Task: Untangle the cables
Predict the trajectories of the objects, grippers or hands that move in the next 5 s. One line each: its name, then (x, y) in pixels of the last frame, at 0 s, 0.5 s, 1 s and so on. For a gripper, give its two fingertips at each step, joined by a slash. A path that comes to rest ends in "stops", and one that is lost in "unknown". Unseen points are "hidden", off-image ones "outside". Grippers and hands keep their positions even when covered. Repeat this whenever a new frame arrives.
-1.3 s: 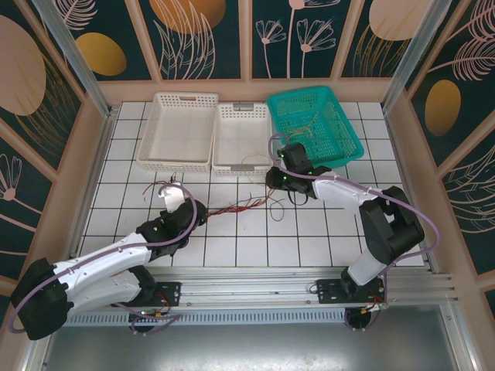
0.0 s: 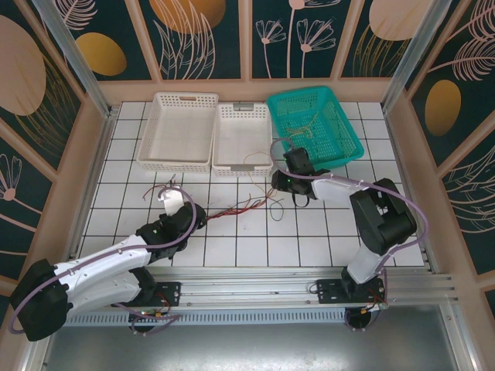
long yellow cable: (263, 177) (263, 177) (264, 178) (265, 178) (268, 178) (294, 158) (286, 188) (277, 190) (275, 190) stops
red cable bundle: (221, 206) (221, 206) (221, 206) (221, 206) (222, 207) (225, 208) (236, 210) (227, 210) stops
robot's left gripper: (183, 204)/(183, 204) (183, 204)/(183, 204) (183, 205)/(183, 205) (183, 206)/(183, 206) (181, 207)/(181, 207) (183, 209)/(183, 209) (193, 202)/(204, 200) (241, 185)/(259, 186) (270, 204)/(282, 213) (267, 203)/(280, 214) (261, 205)/(276, 218)
robot's right gripper: (276, 181)/(283, 182) (275, 180)/(279, 180) (276, 181)/(276, 181) (281, 174)/(281, 174) (283, 167)/(283, 167) (311, 134)/(311, 134) (303, 181)/(303, 181) (285, 181)/(285, 181) (284, 176)/(284, 176) (282, 175)/(282, 175) (279, 176)/(279, 176)

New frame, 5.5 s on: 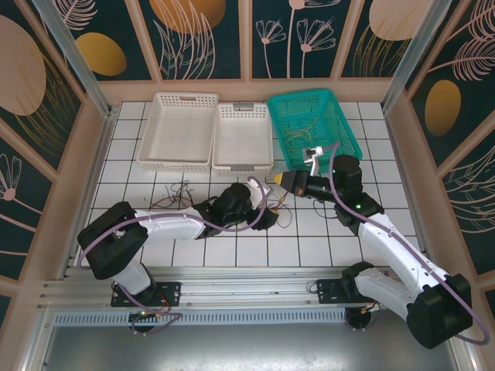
long yellow cable: (271, 188) (271, 187) (270, 186) (269, 185) (272, 187) (262, 162) (250, 154) (240, 151) (236, 146) (219, 141) (185, 139)
red cable bundle: (226, 210) (226, 210) (226, 210) (226, 210) (228, 210) (228, 211) (225, 210) (222, 209) (222, 208) (231, 203) (247, 196)
thin black cable: (230, 206) (230, 206) (230, 206) (230, 206) (230, 206) (232, 207) (229, 206) (226, 206) (227, 206) (230, 202) (239, 196)
robot's left gripper: (262, 200)/(276, 213) (252, 196)/(271, 215) (258, 195)/(276, 214) (268, 205)/(270, 206) (267, 195)/(267, 195) (256, 150)/(256, 150) (249, 135)/(249, 135) (227, 121)/(227, 121) (225, 118)/(225, 118) (209, 115)/(209, 115) (149, 111)/(149, 111)
robot's right gripper: (275, 178)/(275, 178) (278, 176)/(278, 176) (273, 179)/(273, 179) (272, 180)/(272, 180) (286, 172)/(294, 174) (279, 197)/(291, 200) (252, 209)/(266, 210) (261, 202)/(272, 203) (261, 201)/(268, 200) (268, 202)/(268, 202) (314, 190)/(314, 190)

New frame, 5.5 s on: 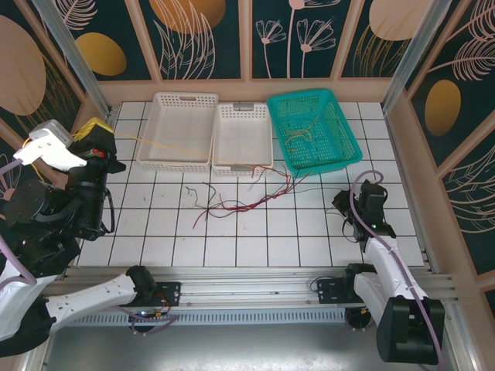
long yellow cable: (155, 144) (141, 153) (139, 157) (198, 153) (184, 171) (168, 196) (165, 196) (163, 186) (119, 165) (128, 172) (196, 130)
red cable bundle: (254, 196) (259, 197) (264, 199) (274, 200) (261, 213) (247, 234) (234, 237) (237, 234) (249, 218) (256, 221) (258, 221)
thin black cable: (247, 199) (250, 200) (257, 202) (255, 200) (244, 205) (247, 235) (241, 238) (243, 235) (253, 223) (257, 223) (258, 223)
robot's left gripper: (100, 119)/(100, 119) (66, 123)/(66, 123) (61, 126)/(61, 126) (136, 134)/(136, 134) (140, 135)/(140, 135) (139, 135)/(139, 135) (149, 127)/(149, 127) (141, 123)/(141, 123) (75, 110)/(75, 110) (107, 105)/(107, 105) (195, 70)/(195, 70)
robot's right gripper: (339, 196)/(339, 196) (351, 200)/(351, 200) (358, 200)/(358, 200) (307, 190)/(315, 193) (284, 199)/(295, 198) (273, 202)/(283, 201) (249, 223)/(261, 221) (266, 208)/(272, 208) (295, 203)/(297, 204) (285, 205)/(298, 207) (282, 192)/(297, 194)

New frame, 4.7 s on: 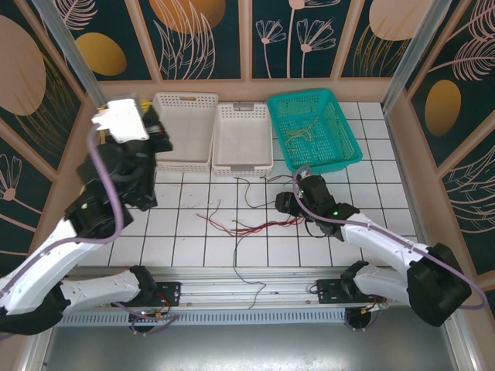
long yellow cable: (147, 161) (229, 109) (271, 89) (283, 97) (271, 89) (281, 95) (290, 107) (288, 122) (278, 127) (269, 128) (266, 128)
robot's left gripper: (144, 102)/(144, 102) (223, 37)/(223, 37) (284, 23)/(284, 23) (296, 31)/(296, 31) (284, 6)/(284, 6) (291, 16)/(291, 16) (309, 48)/(309, 48) (312, 92)/(321, 96) (305, 114)/(324, 124) (300, 115)/(323, 127) (243, 80)/(273, 85)
robot's right gripper: (279, 200)/(293, 201) (289, 187)/(304, 189) (305, 184)/(321, 187) (309, 187)/(325, 189) (309, 186)/(325, 189) (308, 186)/(324, 189) (311, 185)/(327, 187) (313, 187)/(329, 190) (318, 185)/(333, 189) (315, 183)/(332, 188) (300, 176)/(317, 181)

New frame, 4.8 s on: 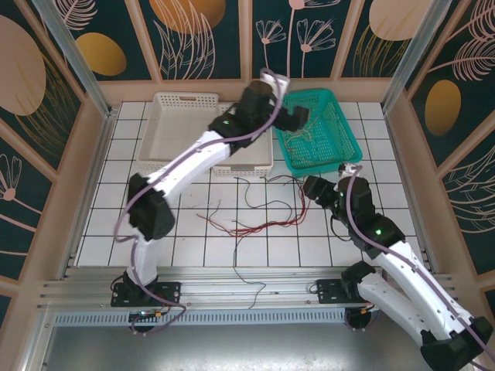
red cable bundle: (261, 219) (261, 219) (261, 219) (261, 219) (259, 216) (250, 200) (240, 185) (229, 173) (229, 175) (235, 182) (236, 184)
thin black cable: (258, 223) (258, 223) (258, 223) (258, 223) (256, 221) (251, 210) (245, 200) (236, 188) (234, 187) (236, 191) (237, 192)
robot's left gripper: (278, 101)/(304, 110) (222, 123)/(251, 126) (236, 192)/(259, 200) (229, 227)/(250, 238) (228, 229)/(246, 238) (239, 228)/(239, 228) (216, 188)/(216, 188) (195, 174)/(195, 174) (203, 184)/(203, 184) (208, 187)/(208, 187) (209, 187)/(209, 187)
robot's right gripper: (309, 179)/(326, 185) (287, 163)/(303, 168) (280, 153)/(296, 157) (282, 153)/(299, 157) (283, 155)/(299, 158) (283, 157)/(300, 160) (282, 161)/(297, 164) (273, 129)/(289, 133) (272, 98)/(284, 100) (278, 108)/(288, 110) (270, 111)/(277, 114)

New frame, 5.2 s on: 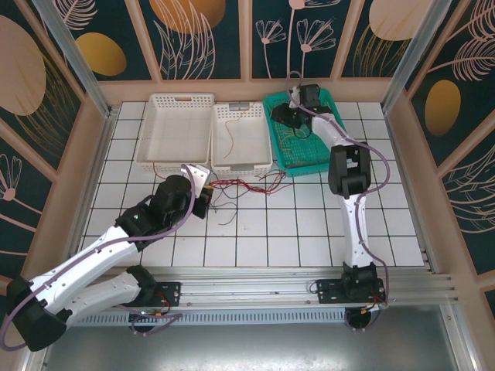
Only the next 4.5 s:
long yellow cable: (260, 128) (260, 128) (269, 123) (282, 117) (306, 116) (316, 120) (317, 127) (312, 133) (307, 138) (303, 140)
robot's right gripper: (272, 116)/(276, 118) (273, 128)/(277, 130) (280, 129)/(280, 129) (310, 111)/(310, 111) (330, 96)/(330, 96) (340, 96)/(340, 96) (339, 91)/(339, 91) (324, 95)/(324, 95) (306, 115)/(306, 115) (298, 114)/(298, 114)

